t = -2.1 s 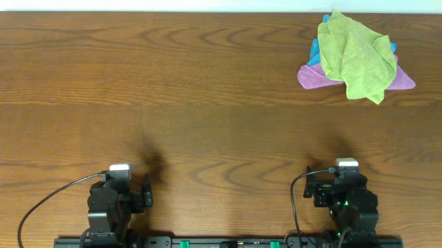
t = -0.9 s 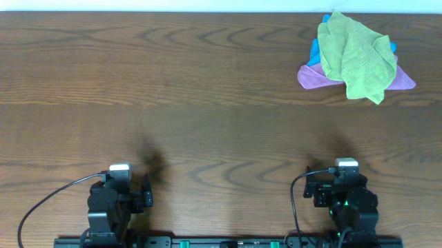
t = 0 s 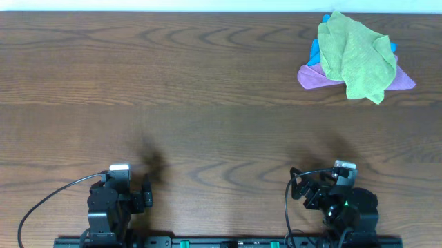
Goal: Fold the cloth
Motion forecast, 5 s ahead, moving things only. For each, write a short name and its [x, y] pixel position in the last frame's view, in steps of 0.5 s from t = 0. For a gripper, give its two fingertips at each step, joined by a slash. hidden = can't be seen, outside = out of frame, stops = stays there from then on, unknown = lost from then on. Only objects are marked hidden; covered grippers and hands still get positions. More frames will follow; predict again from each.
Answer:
green cloth: [362, 57] [362, 57] [362, 57] [362, 57] [362, 57] [362, 62] [343, 89] [253, 119] [205, 106] [175, 106] [201, 121]
robot's right gripper: [294, 170]/[320, 174] [292, 153]/[319, 154] [330, 112]/[367, 119] [347, 86]/[383, 86] [341, 80]/[368, 78] [357, 83]/[357, 83] [327, 73]/[327, 73] [232, 101]/[232, 101] [192, 69]/[192, 69] [168, 85]/[168, 85] [237, 98]/[237, 98]

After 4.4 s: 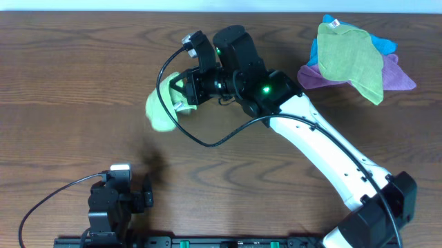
green cloth: [170, 102] [195, 123] [224, 117] [244, 114] [249, 115] [249, 115] [249, 115] [249, 115] [250, 117] [251, 118] [252, 123]
robot's right gripper: [170, 83]/[170, 83] [217, 106]/[217, 106] [280, 110]/[285, 111] [239, 110]/[262, 112] [240, 102]/[262, 109] [202, 95]/[213, 108] [200, 87]/[209, 105] [211, 82]/[218, 101] [207, 89]/[212, 103] [210, 91]/[215, 104] [215, 93]/[218, 107]

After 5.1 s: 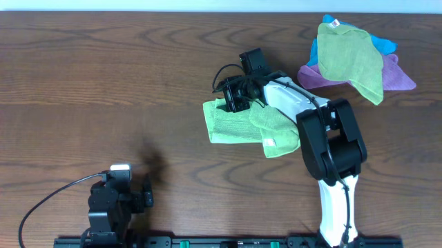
green cloth: [252, 123] [253, 125] [251, 129] [251, 131] stops
robot's right gripper: [215, 93]/[219, 107] [218, 94]/[219, 106] [214, 101]/[215, 103] [193, 71]/[202, 100] [184, 92]/[186, 101] [166, 104]/[168, 110] [158, 101]/[172, 127] [187, 120]/[215, 123] [204, 123]/[220, 94] [222, 131]/[228, 104] [207, 133]/[212, 108]

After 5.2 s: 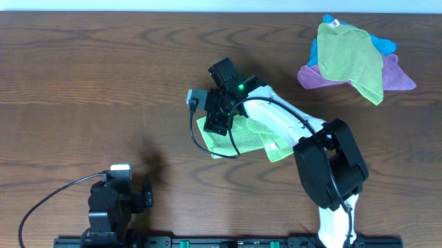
green cloth: [249, 132] [249, 132] [250, 132] [251, 136] [249, 151] [255, 165] [257, 169] stops
robot's left gripper: [112, 176]/[146, 176] [112, 176]/[146, 176] [112, 176]/[146, 176] [112, 176]/[146, 176] [112, 176]/[146, 176] [112, 176]/[146, 176] [112, 176]/[146, 176] [113, 174]/[147, 174] [149, 166]/[171, 163] [161, 169]/[185, 162] [175, 175]/[204, 179]
robot's right gripper: [206, 130]/[210, 106] [211, 123]/[211, 122] [220, 122]/[220, 122] [235, 129]/[235, 129] [266, 163]/[266, 163] [262, 204]/[297, 193] [249, 177]/[277, 170] [247, 168]/[282, 158] [244, 171]/[279, 163] [253, 163]/[289, 165] [240, 181]/[273, 191]

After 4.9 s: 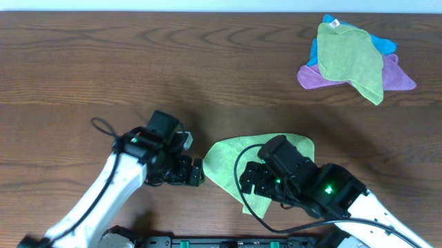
green cloth: [257, 169] [257, 169] [259, 168] [259, 168] [261, 163] [262, 159] [262, 159] [261, 159] [261, 159] [262, 159] [266, 160]
robot's left gripper: [175, 176]/[204, 179] [191, 159]/[217, 165] [204, 162]/[227, 166] [214, 172]/[214, 172] [218, 152]/[218, 152] [222, 144]/[222, 144] [222, 144]/[222, 144] [222, 144]/[222, 144] [221, 145]/[222, 145] [220, 151]/[221, 151] [220, 145]/[220, 145]
robot's right gripper: [241, 180]/[274, 189] [241, 178]/[275, 188] [242, 176]/[276, 186] [244, 175]/[278, 185] [243, 192]/[276, 202] [232, 183]/[259, 198] [233, 183]/[250, 196] [232, 186]/[247, 197] [250, 207]/[250, 207] [263, 199]/[263, 199] [281, 187]/[281, 187]

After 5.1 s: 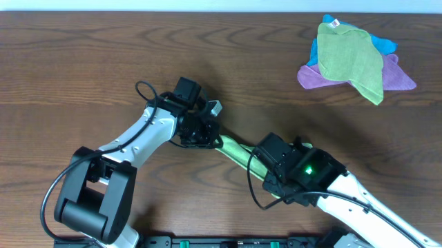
green cloth: [267, 161] [262, 161] [257, 161] [255, 161] [255, 161] [255, 161] [256, 160] [257, 147] [244, 103] [239, 108] [241, 95]
robot's left gripper: [221, 144]/[221, 144] [212, 137]/[212, 137] [212, 137]/[212, 137] [211, 136]/[212, 136] [212, 135]/[212, 135] [212, 135]/[212, 135] [212, 135]/[212, 135] [220, 133]/[220, 133] [205, 59]/[206, 59] [199, 84]/[199, 84] [189, 70]/[190, 70]
robot's right gripper: [282, 186]/[283, 186] [273, 172]/[292, 180] [240, 180]/[259, 189] [232, 201]/[247, 208] [225, 202]/[242, 210] [228, 206]/[243, 213] [236, 209]/[236, 209] [255, 194]/[255, 194] [285, 100]/[285, 100] [276, 115]/[276, 115] [300, 89]/[300, 89]

